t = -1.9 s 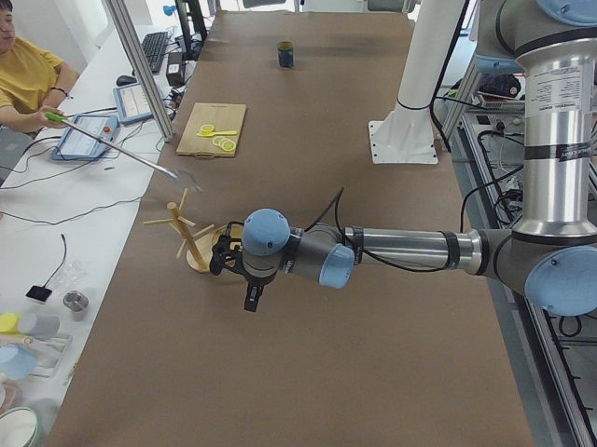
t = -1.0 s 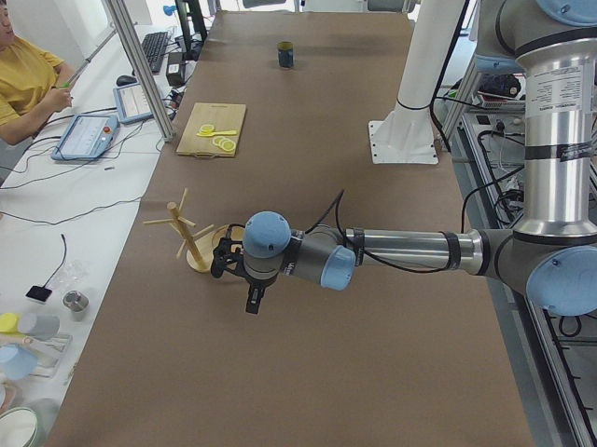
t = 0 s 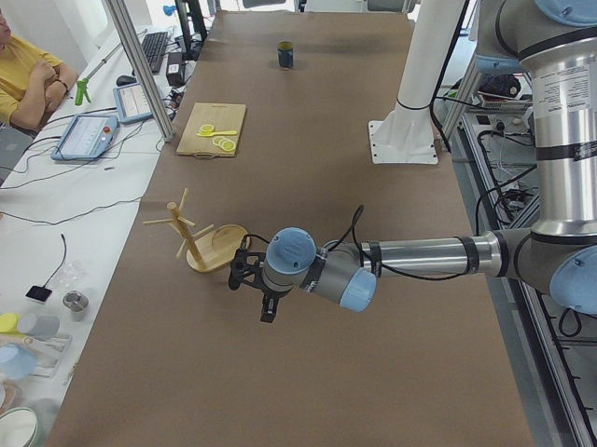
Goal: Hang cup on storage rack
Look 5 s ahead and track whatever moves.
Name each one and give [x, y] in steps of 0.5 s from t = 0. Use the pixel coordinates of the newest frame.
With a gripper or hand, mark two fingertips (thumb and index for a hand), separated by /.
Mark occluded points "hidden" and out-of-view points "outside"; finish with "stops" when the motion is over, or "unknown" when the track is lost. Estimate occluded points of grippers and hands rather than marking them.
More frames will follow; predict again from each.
dark teal mug with yellow interior: [285, 55] [285, 55] [285, 55] [284, 57] [282, 60] [280, 63] [288, 81] [298, 103] [309, 125] [313, 133] [313, 134]
hand on the left: [49, 63]/[54, 71] [43, 77]/[45, 86] [37, 90]/[36, 102] [37, 94]/[35, 106] stops
hand on the right: [45, 95]/[46, 108] [52, 92]/[56, 99] [59, 89]/[66, 89] stops
robot's left gripper: [266, 312]/[273, 278] [266, 308]/[272, 275] [264, 305]/[270, 272] [263, 303]/[269, 270] [263, 302]/[269, 268] [263, 301]/[270, 268] [263, 302]/[270, 268] [263, 302]/[269, 268] [263, 301]/[269, 267] [257, 289]/[264, 256] [254, 234]/[260, 205]
robot's right gripper: [298, 15]/[296, 12] [284, 34]/[283, 29] [279, 44]/[279, 37] [283, 48]/[282, 41] [284, 52]/[283, 48] [279, 56]/[279, 56] [283, 85]/[283, 85] [300, 112]/[300, 112] [311, 123]/[312, 123] [313, 126]/[313, 123] [301, 105]/[302, 97]

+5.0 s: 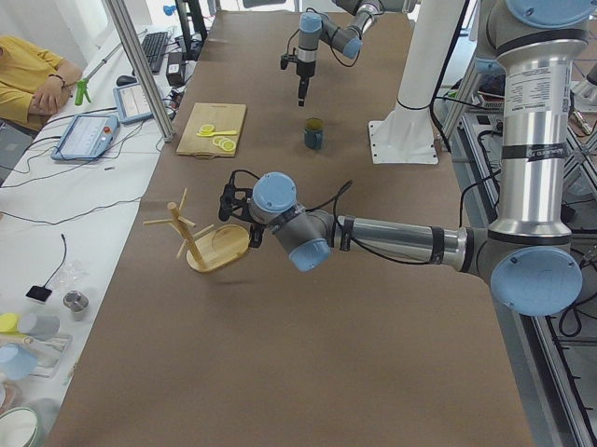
robot's left gripper: [253, 239]/[259, 210] [266, 171]/[276, 150] [289, 140]/[300, 127] [294, 140]/[307, 131] [299, 139]/[317, 128] [305, 144]/[323, 135] [306, 148]/[324, 140] [307, 148]/[324, 141] [310, 148]/[326, 141] [311, 148]/[325, 142] [316, 145]/[321, 142]
robot's right gripper: [302, 108]/[304, 100] [288, 81]/[288, 72] [283, 56]/[282, 47] [280, 45]/[278, 37] stops

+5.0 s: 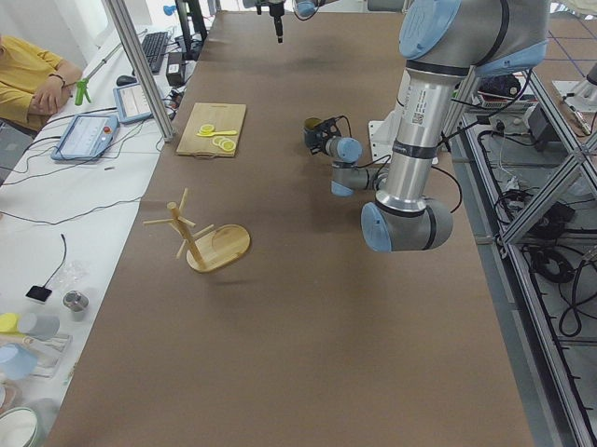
dark teal mug with yellow interior: [313, 134] [293, 133] [273, 132] [246, 136] [201, 157] [184, 167] [187, 171] [189, 175] [189, 182] [189, 189] [188, 196]
robot's left gripper: [316, 145]/[322, 142] [312, 143]/[316, 140] [292, 143]/[295, 139] [254, 143]/[255, 137] [207, 161]/[204, 156] [201, 158]/[197, 153] [204, 163]/[200, 160] [205, 171]/[200, 169] [205, 183]/[200, 181] [203, 187]/[198, 185] [203, 189]/[198, 187]

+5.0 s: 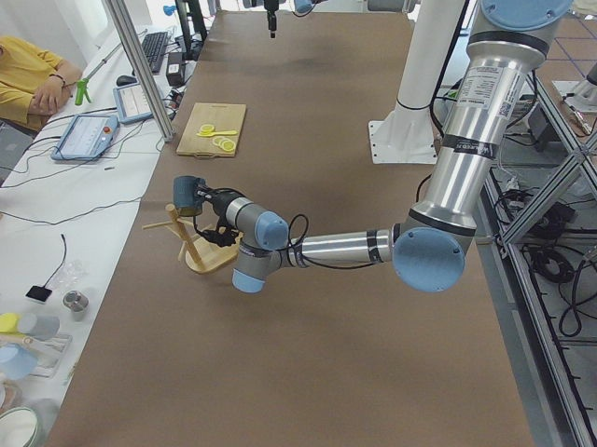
robot's left gripper: [203, 189]/[198, 187] [207, 192]/[194, 186] [214, 191]/[198, 183] [227, 211]/[209, 191] [219, 251]/[217, 219] [205, 325]/[218, 292] [207, 355]/[222, 324] [228, 322]/[239, 291] [259, 288]/[262, 257] [273, 285]/[275, 254] [275, 285]/[280, 255]
robot's right gripper: [272, 39]/[269, 32] [272, 39]/[269, 32] [272, 39]/[269, 31] [272, 39]/[269, 31] [272, 39]/[270, 31] [272, 38]/[270, 30] [273, 35]/[271, 26] [274, 28]/[274, 20] [278, 25]/[278, 17] [282, 23]/[283, 16] [283, 22]/[283, 15]

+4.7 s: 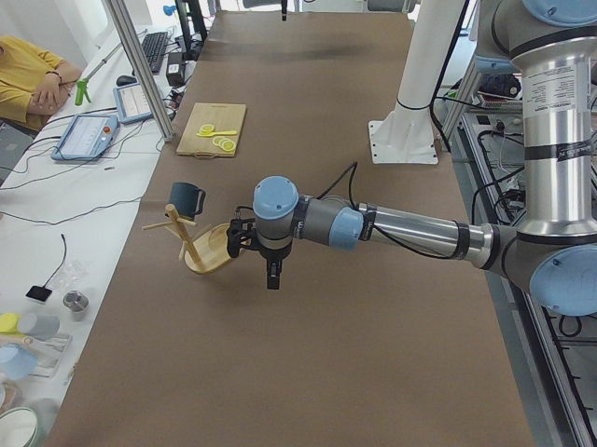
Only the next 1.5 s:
robot's left gripper: [274, 284]/[276, 253] [278, 287]/[283, 257] [277, 290]/[283, 260] [275, 295]/[282, 265]

